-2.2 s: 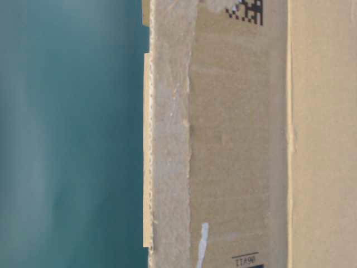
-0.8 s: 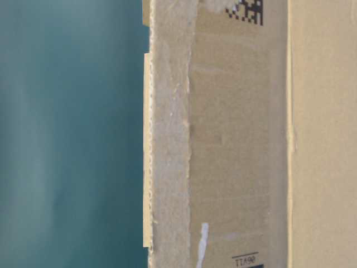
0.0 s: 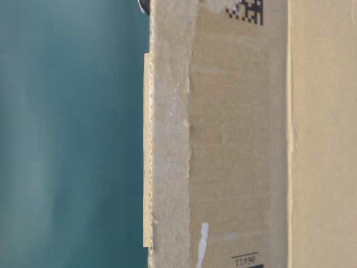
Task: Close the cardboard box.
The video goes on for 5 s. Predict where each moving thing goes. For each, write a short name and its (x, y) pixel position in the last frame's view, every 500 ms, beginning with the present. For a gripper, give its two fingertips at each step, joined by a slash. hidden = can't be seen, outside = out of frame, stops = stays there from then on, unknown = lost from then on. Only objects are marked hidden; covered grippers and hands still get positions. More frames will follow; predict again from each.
left gripper: outside outside outside (213, 222)/(214, 225) (209, 164)/(211, 166) (207, 116)/(210, 118) (216, 112)/(220, 115) (226, 109)/(229, 112) (230, 108)/(233, 111) stops
right gripper: (173, 31)/(176, 27) (194, 53)/(197, 50) (218, 61)/(221, 58) (220, 61)/(224, 58) (213, 54)/(217, 51) (203, 48)/(208, 45) (187, 48)/(192, 45) (170, 49)/(175, 45) outside outside outside

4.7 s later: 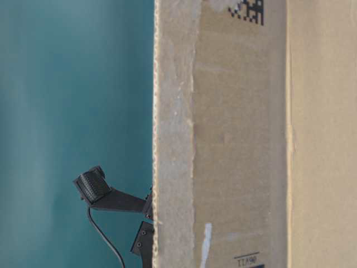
cardboard box: (255, 134) (247, 134) (277, 136) (278, 138) (274, 139) (271, 140) (271, 140) (270, 140) (261, 140) (268, 139) (279, 137)
left gripper: (230, 108)/(233, 111) (230, 108)/(233, 111) (230, 108)/(233, 111) (225, 110)/(229, 113) (172, 118)/(178, 121) (130, 133)/(135, 135) (175, 145)/(177, 149) (183, 148)/(184, 151) (160, 151)/(161, 155) (178, 162)/(180, 166) (207, 174)/(209, 178)
right gripper: outside outside (232, 33)/(240, 30) (244, 42)/(253, 39) (249, 46)/(258, 43) (249, 46)/(258, 43) (249, 47)/(257, 44) (249, 47)/(257, 44) (248, 47)/(257, 44) (245, 50)/(253, 47) (241, 54)/(249, 50)

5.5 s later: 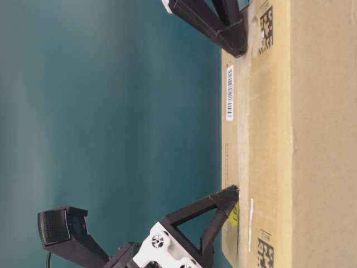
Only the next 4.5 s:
left gripper: (235, 186)/(238, 191) (236, 186)/(239, 190) (237, 203)/(242, 207) (238, 225)/(245, 229) (238, 236)/(247, 240) stops

